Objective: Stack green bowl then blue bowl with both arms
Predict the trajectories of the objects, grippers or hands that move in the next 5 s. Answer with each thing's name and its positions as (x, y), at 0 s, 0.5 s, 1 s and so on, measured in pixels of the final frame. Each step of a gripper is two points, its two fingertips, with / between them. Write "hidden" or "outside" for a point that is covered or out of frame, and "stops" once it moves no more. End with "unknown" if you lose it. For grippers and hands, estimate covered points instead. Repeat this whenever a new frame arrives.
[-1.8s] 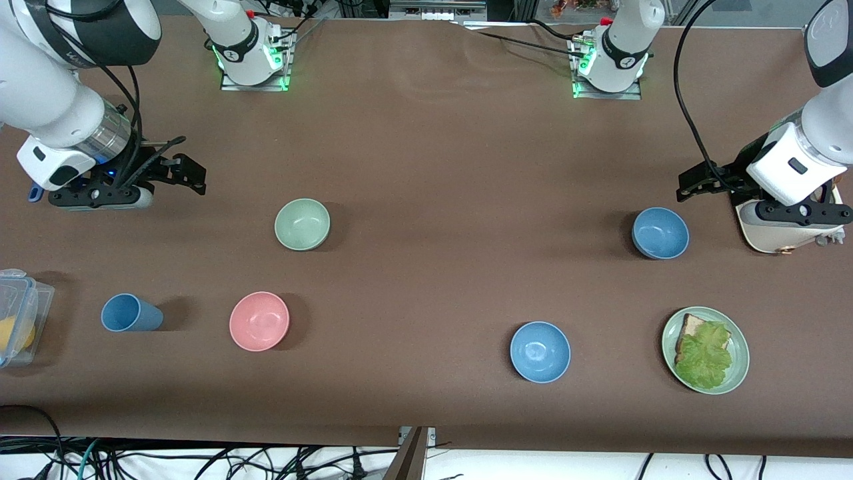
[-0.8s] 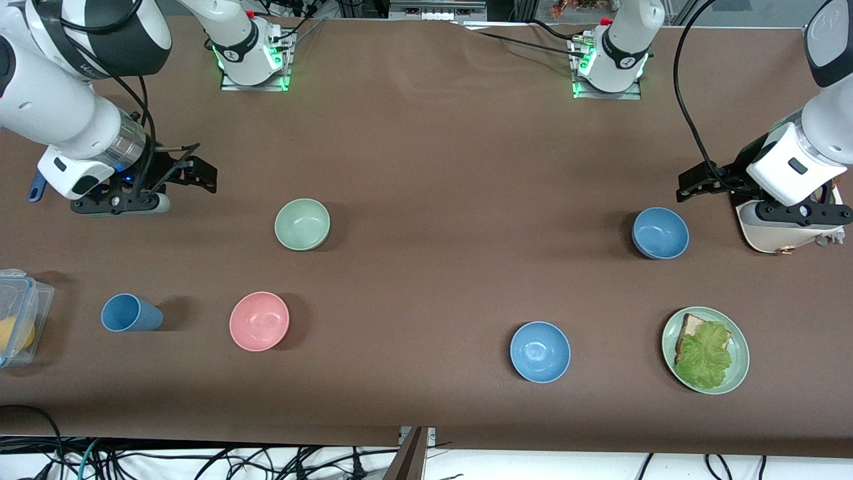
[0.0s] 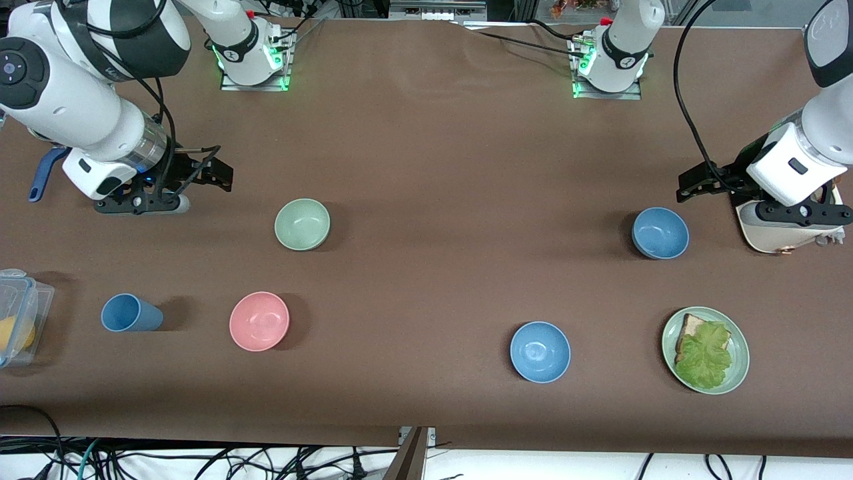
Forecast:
robot's left gripper: (679, 197)/(729, 200) (679, 197)/(729, 200) (680, 198)/(729, 201) (680, 199)/(730, 202) (677, 198)/(727, 202) (676, 198)/(726, 202) (676, 198)/(726, 202) (676, 199)/(725, 202) (678, 203)/(725, 208) (691, 218)/(734, 219) (695, 228)/(734, 232)
robot's right gripper: (181, 189)/(227, 187) (181, 187)/(227, 185) (167, 175)/(215, 173) (165, 173)/(214, 171) (165, 174)/(213, 172) (154, 175)/(203, 175) (129, 179)/(177, 180) (146, 184)/(191, 183) (203, 196)/(243, 195) (256, 198)/(289, 197) (272, 204)/(293, 204)

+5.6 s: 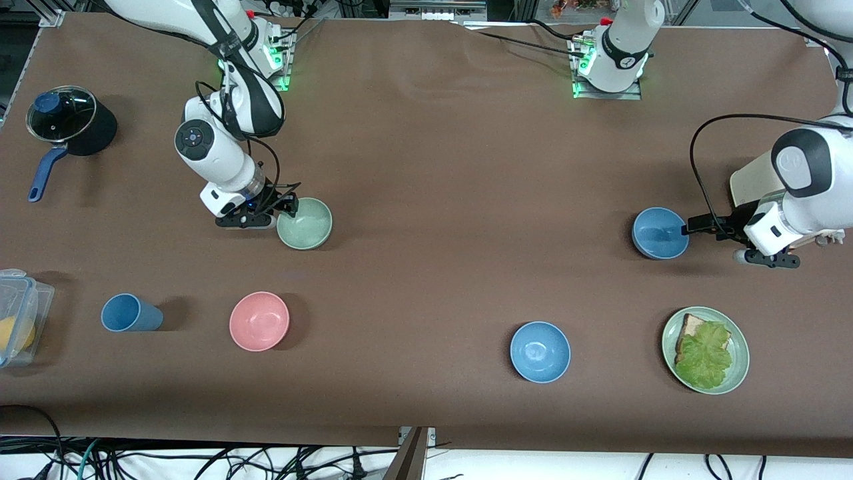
green bowl: (304, 224) (352, 222) (401, 219) (446, 218) (443, 222) stops
blue bowl: (660, 233) (658, 233) (656, 232) (652, 232) (615, 237) (565, 237) (482, 222) (445, 218) (441, 223) stops
robot's left gripper: (683, 231)/(715, 236) (672, 237)/(701, 240) (670, 237)/(691, 241) (671, 240)/(676, 241) (669, 244)/(670, 245) (584, 247)/(586, 247) (499, 229)/(501, 230) (469, 224)/(470, 225) (458, 223)/(474, 228) (478, 224)/(517, 234) (601, 218)/(648, 224)
robot's right gripper: (272, 214)/(293, 214) (285, 220)/(286, 220) (318, 223)/(319, 223) (423, 211)/(424, 211) (390, 233)/(412, 238) (271, 234)/(314, 243) (161, 195)/(207, 197) (146, 184)/(191, 186) (134, 185)/(181, 186) (117, 178)/(164, 178) (120, 176)/(167, 177)

